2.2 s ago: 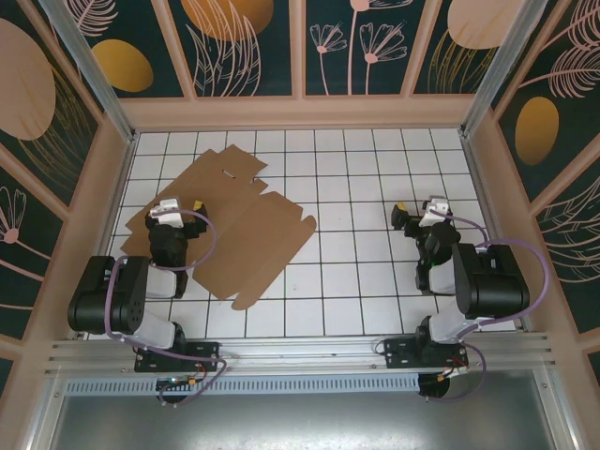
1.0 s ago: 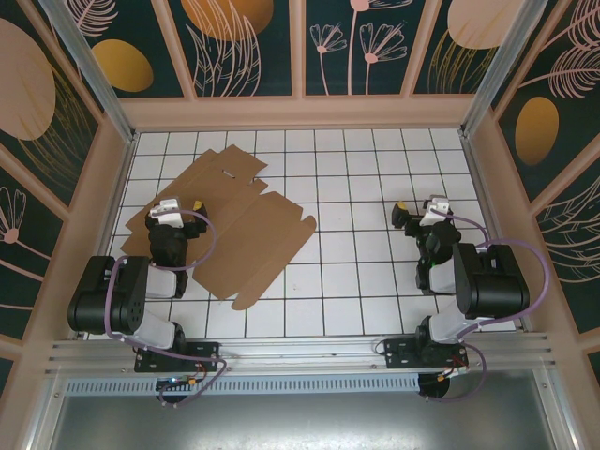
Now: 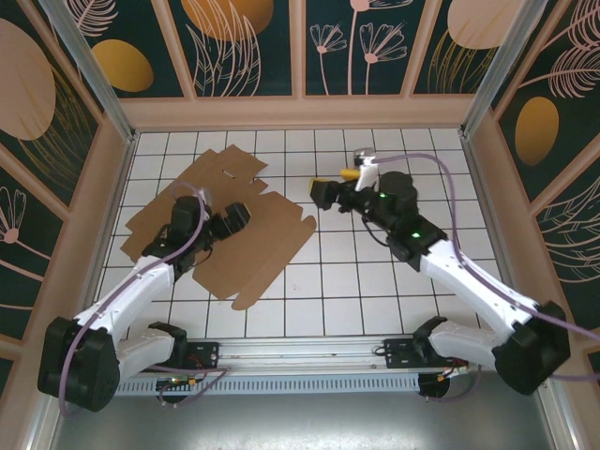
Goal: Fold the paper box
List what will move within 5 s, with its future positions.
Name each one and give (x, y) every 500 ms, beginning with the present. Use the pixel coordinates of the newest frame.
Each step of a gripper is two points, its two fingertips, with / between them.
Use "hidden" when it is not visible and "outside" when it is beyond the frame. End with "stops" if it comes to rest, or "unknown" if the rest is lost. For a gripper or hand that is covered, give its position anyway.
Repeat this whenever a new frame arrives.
brown cardboard box blank: (222, 225) (231, 222) (239, 218) (255, 216) (266, 218) (267, 218) (268, 218) stops
robot's left gripper: (219, 224)/(244, 210) (225, 224)/(226, 224) (221, 230)/(221, 230) (243, 211)/(243, 211) (257, 215)/(258, 215) (258, 215)/(258, 215) (258, 216)/(258, 215) (259, 216)/(259, 216) (259, 216)/(259, 216) (261, 217)/(261, 217) (263, 219)/(263, 218)
robot's right gripper: (312, 181)/(339, 173) (287, 228)/(287, 228) (288, 221)/(288, 221) (289, 251)/(289, 251) (315, 208)/(333, 217) (324, 204)/(335, 228) (326, 192)/(334, 217) (338, 180)/(345, 201) (330, 187)/(337, 204) (326, 192)/(335, 210) (329, 181)/(336, 202)

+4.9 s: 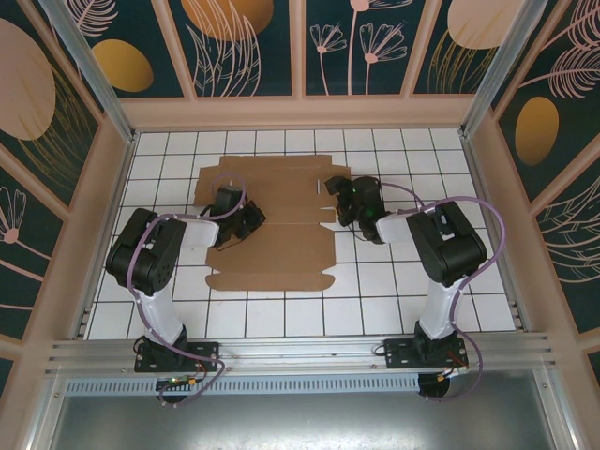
brown cardboard box blank: (272, 220) (272, 219) (272, 219) (281, 206) (328, 138) (361, 105) (339, 197) (332, 227) (332, 226) (326, 224) (319, 223)
robot's left gripper: (262, 218)/(262, 218) (263, 219)/(263, 218) (263, 219)/(263, 219) (262, 219)/(262, 219) (250, 199)/(250, 199) (225, 167)/(228, 165) (190, 155)/(193, 153) (209, 164)/(215, 160) (294, 221)/(294, 221) (295, 213)/(295, 213) (281, 215)/(282, 215)
robot's right gripper: (328, 184)/(336, 205) (327, 172)/(332, 189) (330, 177)/(334, 183) (334, 183)/(336, 184) (347, 158)/(348, 158) (360, 46)/(363, 46) (261, 216)/(266, 205) (279, 201)/(296, 194) (367, 227)/(367, 227) (361, 235)/(361, 235) (348, 232)/(349, 232)

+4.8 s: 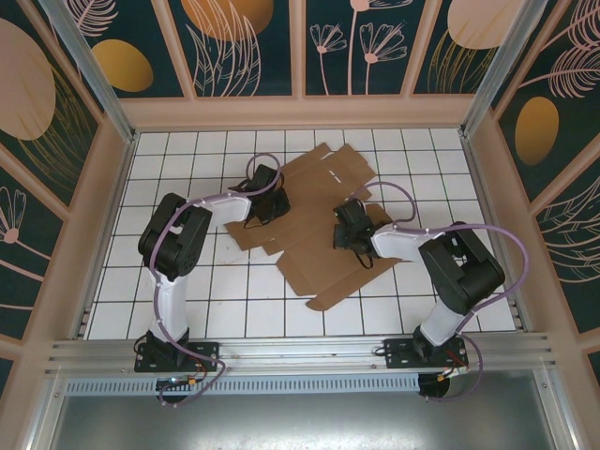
brown cardboard box blank: (318, 223) (322, 223) (325, 222) (327, 218) (329, 216) (330, 215) (330, 214) (326, 219) (319, 219) (312, 212) (306, 206)
robot's left gripper: (284, 209)/(285, 209) (291, 236)/(292, 236) (257, 201)/(275, 193) (235, 215)/(258, 201) (243, 218)/(261, 204) (264, 210)/(277, 199) (267, 210)/(281, 199) (267, 203)/(276, 199) (271, 195)/(273, 195) (262, 182)/(263, 182) (272, 162)/(272, 162)
robot's right gripper: (345, 236)/(345, 236) (355, 213)/(356, 213) (331, 206)/(337, 206) (332, 222)/(332, 222) (334, 219)/(335, 219) (335, 218)/(335, 218) (334, 218)/(334, 218) (331, 222)/(331, 222) (318, 231)/(323, 232) (357, 223)/(359, 224) (323, 232)/(323, 232)

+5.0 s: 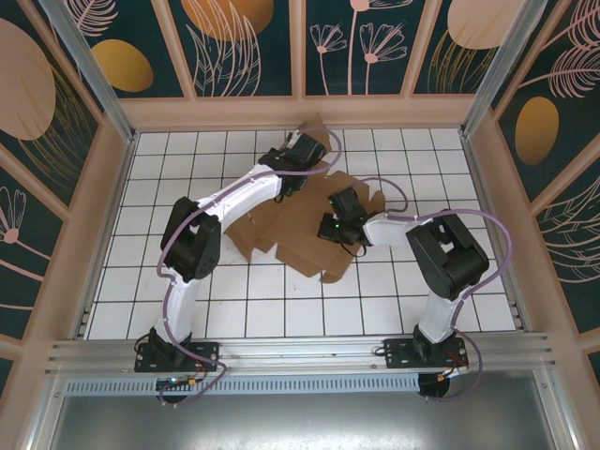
brown cardboard box blank: (306, 206) (308, 206) (310, 206) (308, 208) (304, 209) (310, 210) (317, 214) (318, 212) (313, 206) (311, 204) (307, 203)
robot's left gripper: (271, 162)/(272, 162) (272, 173)/(272, 173) (278, 163)/(278, 164) (293, 167)/(293, 167) (290, 172)/(290, 172) (301, 171)/(301, 171) (322, 189)/(323, 189) (330, 202)/(331, 202) (300, 169)/(300, 169) (296, 171)/(296, 173) (295, 162)/(303, 172)
robot's right gripper: (324, 232)/(324, 232) (321, 239)/(323, 240) (355, 230)/(355, 230) (321, 238)/(321, 238) (324, 235)/(324, 235) (342, 225)/(343, 227) (346, 225)/(347, 226) stops

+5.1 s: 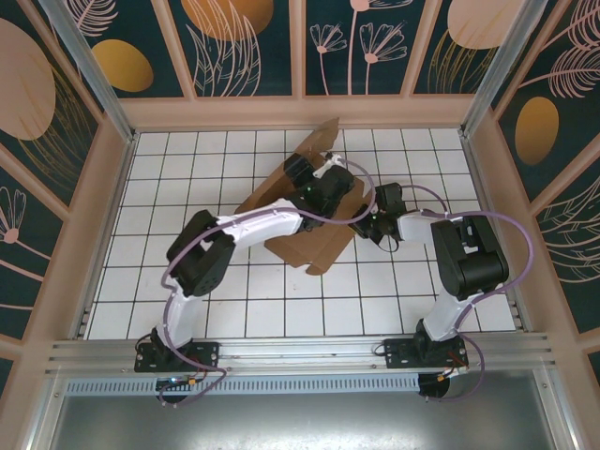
brown cardboard box blank: (307, 202) (289, 201) (285, 201) (285, 201) (284, 200) (282, 200) (302, 199) (328, 198) (331, 203) stops
robot's left gripper: (292, 158)/(304, 170) (294, 166)/(314, 175) (217, 149)/(238, 131) (228, 146)/(253, 143) (231, 163)/(253, 162) (241, 161)/(247, 161) (252, 169)/(252, 169) (283, 158)/(283, 158) (290, 160)/(291, 161) stops
robot's right gripper: (351, 226)/(351, 226) (352, 231)/(352, 231) (349, 215)/(355, 218) (324, 230)/(342, 228) (321, 232)/(339, 229) (321, 231)/(339, 229) (323, 225)/(339, 224) (338, 132)/(349, 142) (318, 132)/(328, 144) (314, 136)/(315, 139) (319, 134)/(325, 145)

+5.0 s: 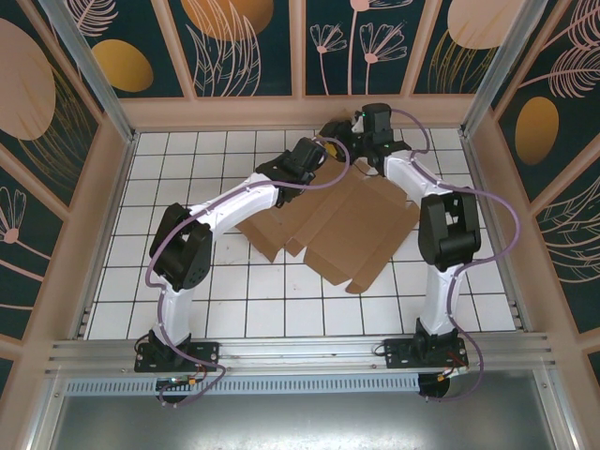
brown cardboard box blank: (329, 206) (329, 206) (323, 210) (322, 210) (324, 209) (323, 204) (317, 217) (320, 215) (318, 210) stops
robot's left gripper: (291, 164)/(291, 164) (293, 163)/(293, 163) (291, 165)/(291, 165) (292, 164)/(292, 165) (294, 165)/(294, 165) (293, 162)/(298, 167) (300, 132)/(328, 132) (304, 157)/(317, 138) (297, 164)/(304, 141) (301, 164)/(305, 144) (300, 155)/(301, 149)
robot's right gripper: (319, 135)/(325, 145) (317, 120)/(324, 133) (316, 127)/(324, 139) (323, 132)/(331, 146) (319, 130)/(326, 142) (319, 138)/(320, 139) (331, 151)/(331, 151) (357, 154)/(357, 155) (363, 154)/(363, 156) (358, 156)/(357, 157) (359, 157)/(358, 158)

